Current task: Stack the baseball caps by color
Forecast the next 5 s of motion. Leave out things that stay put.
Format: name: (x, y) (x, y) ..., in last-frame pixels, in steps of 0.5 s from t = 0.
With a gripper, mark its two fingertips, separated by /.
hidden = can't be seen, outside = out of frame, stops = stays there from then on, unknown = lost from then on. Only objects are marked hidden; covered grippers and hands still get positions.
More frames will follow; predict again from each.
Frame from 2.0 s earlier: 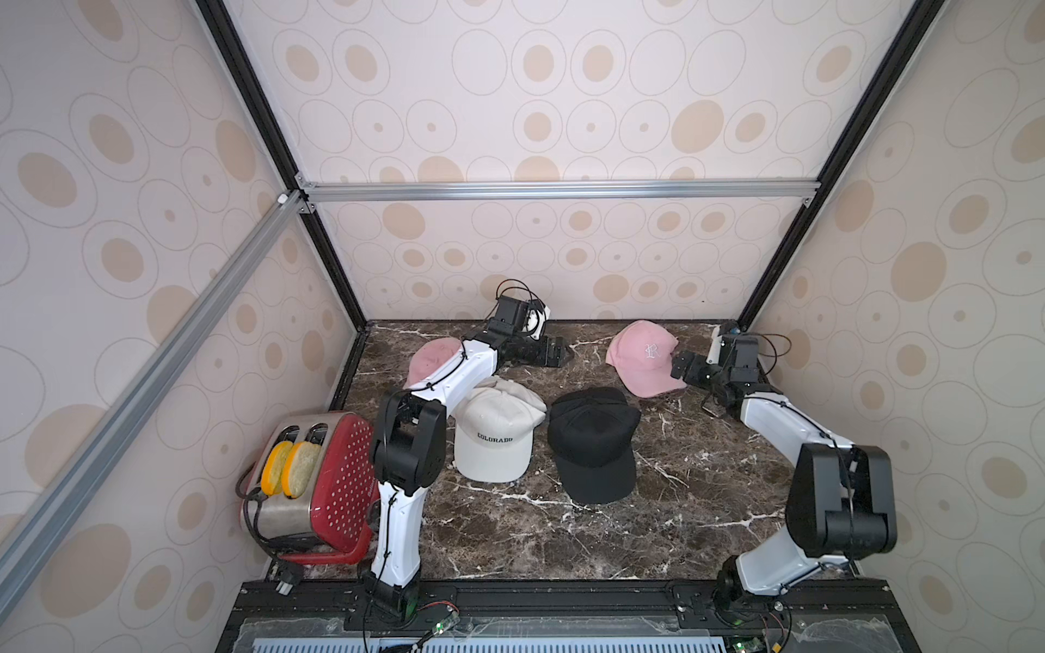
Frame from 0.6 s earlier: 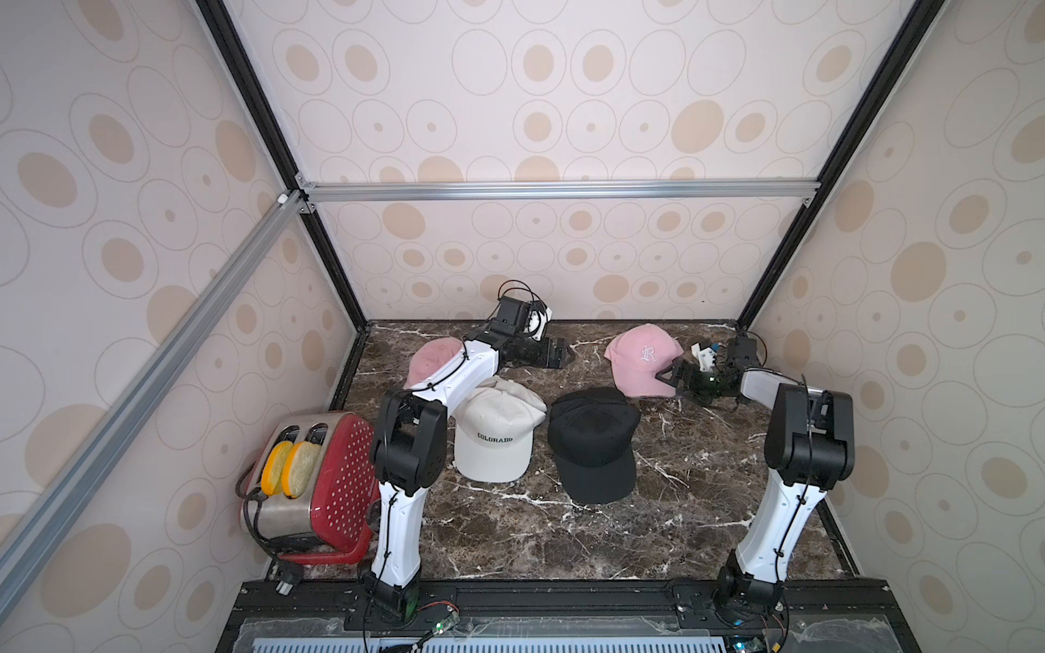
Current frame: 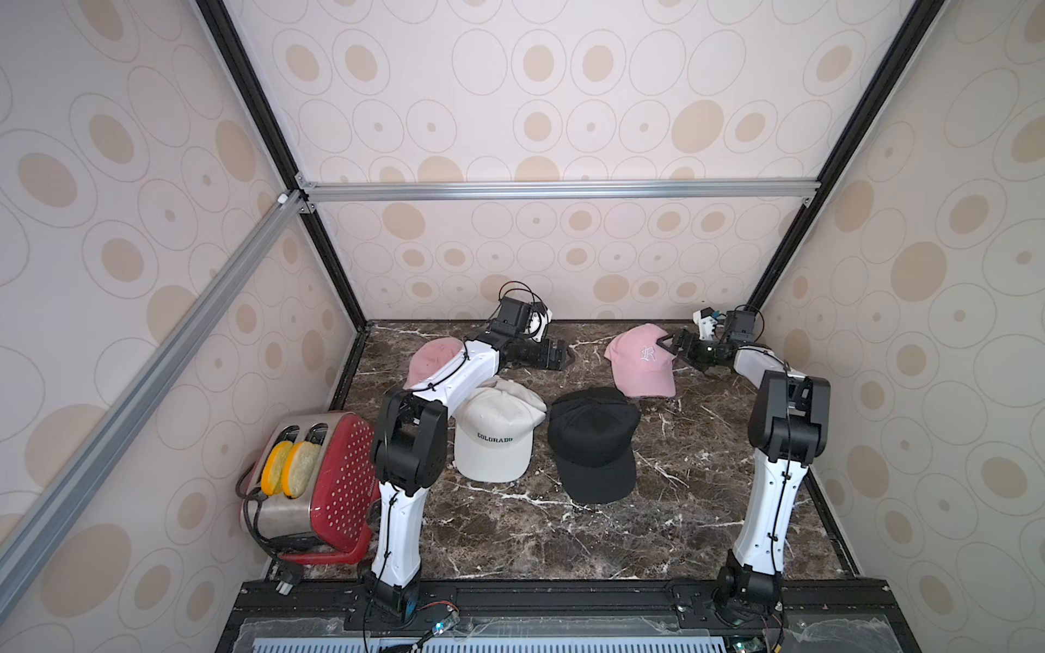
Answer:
robot's left gripper: (543, 358)/(574, 359) (542, 358)/(574, 360) (534, 356)/(567, 358) (471, 328)/(510, 318) (395, 381)/(424, 351) (392, 422)/(414, 386) (402, 435)/(416, 406) (408, 411)/(411, 403) (405, 393)/(408, 385) (401, 422)/(415, 393) (418, 404)/(427, 384)
robot's right gripper: (657, 342)/(677, 355) (645, 336)/(663, 348) (655, 338)/(678, 352) (678, 341)/(706, 357) (660, 338)/(689, 351) (655, 342)/(683, 355) (649, 344)/(677, 357) (646, 344)/(675, 356) stops

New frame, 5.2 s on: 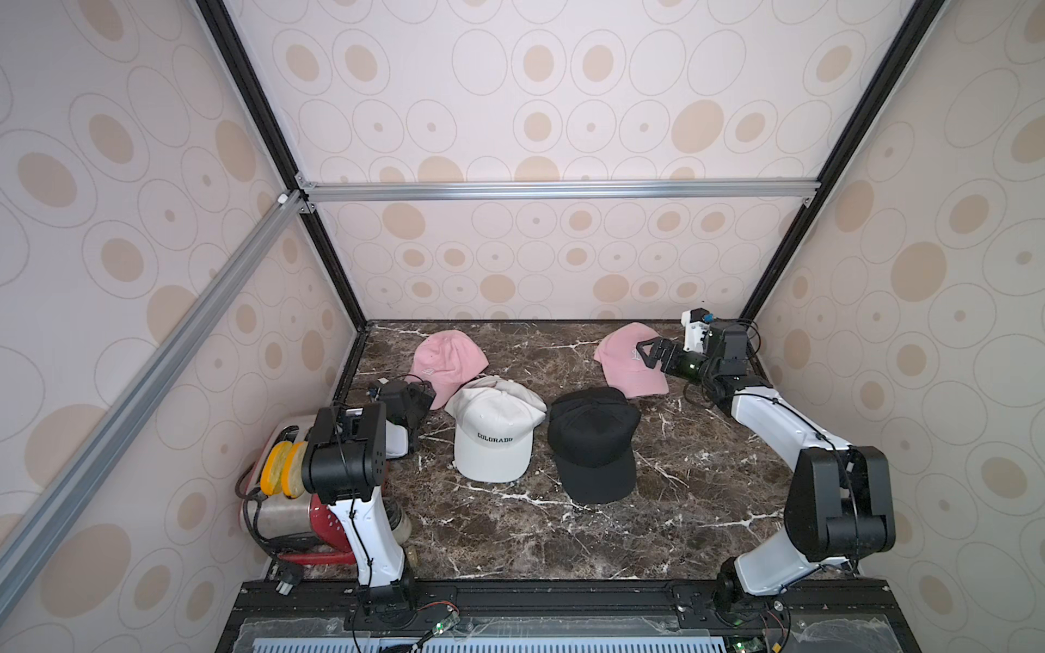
pink baseball cap: (447, 364) (436, 351) (449, 326) (496, 294) (546, 294) (563, 301) (577, 306) (602, 322) (625, 345) (617, 366) (605, 380)
robot's left gripper: (421, 397)/(427, 383) (423, 371)/(424, 369) (436, 320)/(436, 319) (490, 300)/(490, 298) (531, 303)/(530, 302) (549, 310)/(548, 309) (552, 321)/(553, 310) (516, 314)/(549, 313) (558, 346)/(576, 340) (563, 329)/(578, 349) (560, 354)/(564, 382)
robot's right gripper: (638, 345)/(667, 355) (636, 345)/(665, 355) (629, 346)/(656, 355) (597, 325)/(609, 337) (578, 319)/(583, 329) (567, 311)/(569, 316) (571, 310)/(572, 310) (630, 341)/(630, 339) (633, 363)/(633, 361) (626, 387)/(625, 385) (619, 417)/(618, 414)

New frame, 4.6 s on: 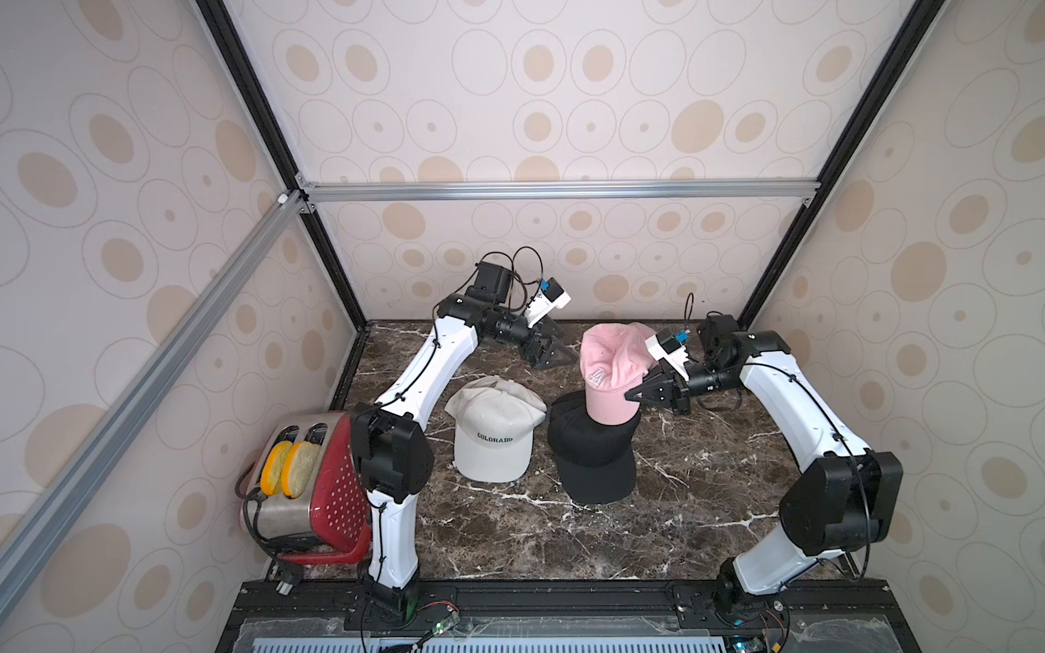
pink baseball cap: (616, 371) (601, 384) (598, 387) (595, 390) (591, 385) (586, 382) (576, 383) (569, 375) (567, 368) (565, 370) (576, 379)
robot's left gripper: (564, 334)/(575, 359) (558, 352)/(561, 382) (549, 335)/(552, 370) (566, 355)/(568, 389) (566, 361)/(566, 363) (550, 366)/(549, 368) (545, 367)/(544, 368) (548, 351)/(548, 353) (549, 344)/(549, 346) (550, 346)/(550, 347) (548, 363)/(548, 364)
robot's right gripper: (626, 395)/(625, 393) (620, 421)/(619, 418) (618, 427)/(617, 424) (613, 430)/(611, 427) (611, 429)/(610, 426) (623, 399)/(623, 396) (633, 405)/(642, 366) (610, 374)/(628, 338) (591, 376)/(605, 347) (583, 361)/(589, 345) (605, 349)/(605, 347)

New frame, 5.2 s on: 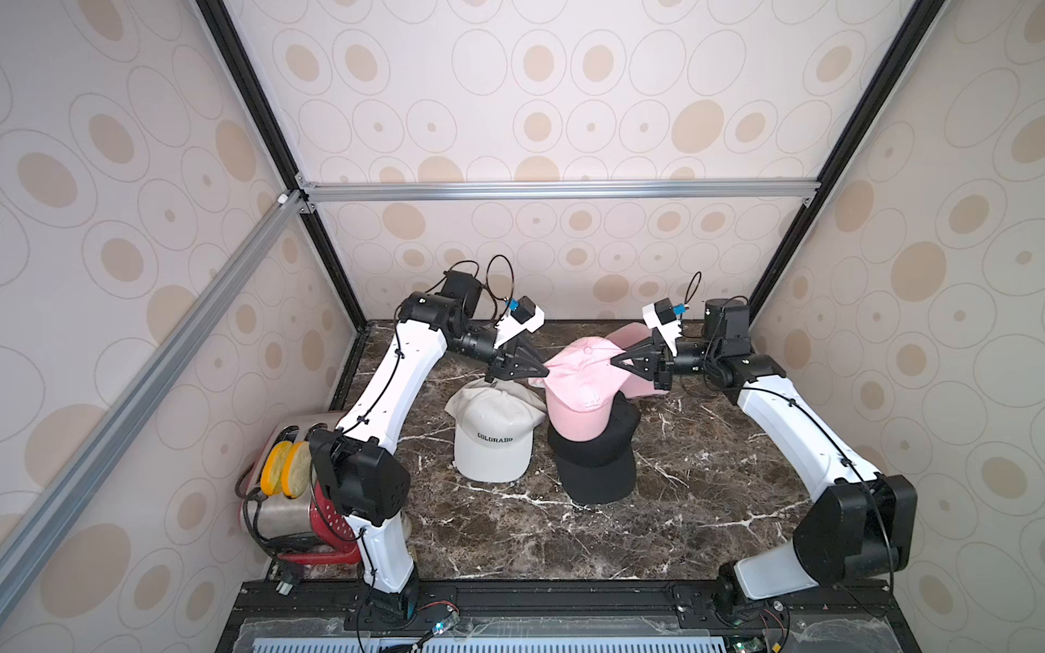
pink baseball cap: (585, 385) (599, 384) (603, 394) (602, 399) (598, 411) (594, 422) (574, 422) (572, 418) (573, 422) (578, 425) (582, 425)
robot's left gripper: (547, 364)/(546, 372) (567, 355)/(568, 391) (573, 348)/(578, 381) (589, 355)/(591, 385) (585, 390)/(585, 392) (581, 403)/(580, 404) (574, 399)/(574, 400) stops
robot's right gripper: (612, 359)/(612, 357) (617, 363)/(617, 361) (616, 371)/(616, 369) (616, 375)/(616, 373) (617, 382)/(617, 380) (617, 396)/(615, 392) (625, 410)/(621, 380) (612, 409)/(606, 363) (596, 409)/(586, 377) (602, 406)/(600, 402) (608, 407)/(606, 405)

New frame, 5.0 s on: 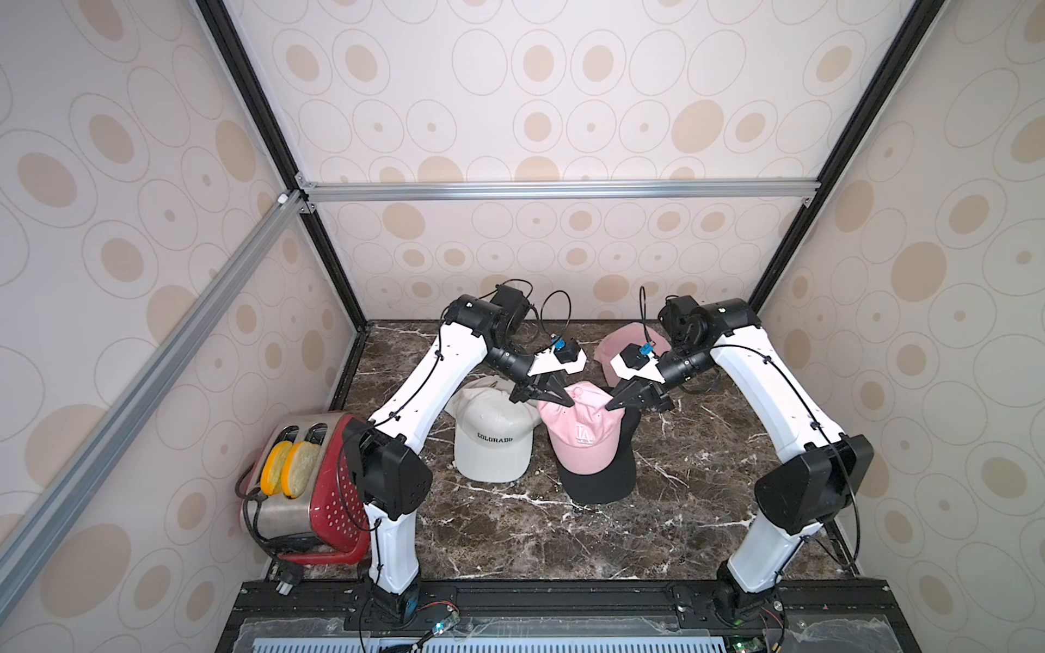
pink baseball cap: (581, 426) (592, 415) (613, 394) (644, 356) (651, 346) (645, 346) stops
robot's left gripper: (571, 401)/(571, 402) (575, 386)/(574, 390) (552, 329)/(569, 368) (533, 317)/(566, 339) (537, 330)/(571, 342) (531, 334)/(566, 345) stops
robot's right gripper: (607, 408)/(606, 405) (606, 402)/(605, 400) (628, 362)/(627, 360) (668, 324)/(669, 322) (665, 328)/(665, 326) (661, 327)/(661, 326) (656, 336)/(659, 325) (666, 326)/(690, 319) (659, 356)/(677, 366) (653, 359)/(667, 371) (649, 359)/(658, 367)

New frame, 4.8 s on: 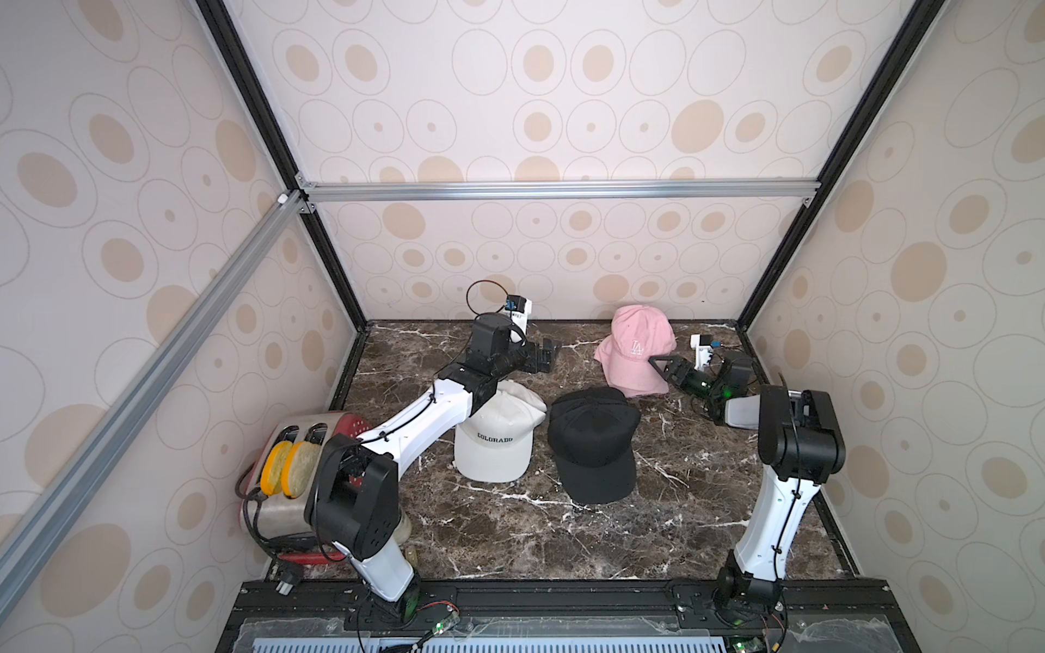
pink baseball cap: (633, 358) (633, 358) (634, 357) (642, 357) (651, 356) stops
robot's right gripper: (649, 359)/(659, 368) (649, 363)/(655, 368) (650, 366)/(651, 367) (648, 357)/(648, 358) (646, 341)/(646, 341) (641, 350)/(642, 350) (663, 330)/(663, 330) (669, 354)/(668, 355) (681, 368)/(681, 376) (683, 366)/(707, 380) (654, 346)/(692, 335)

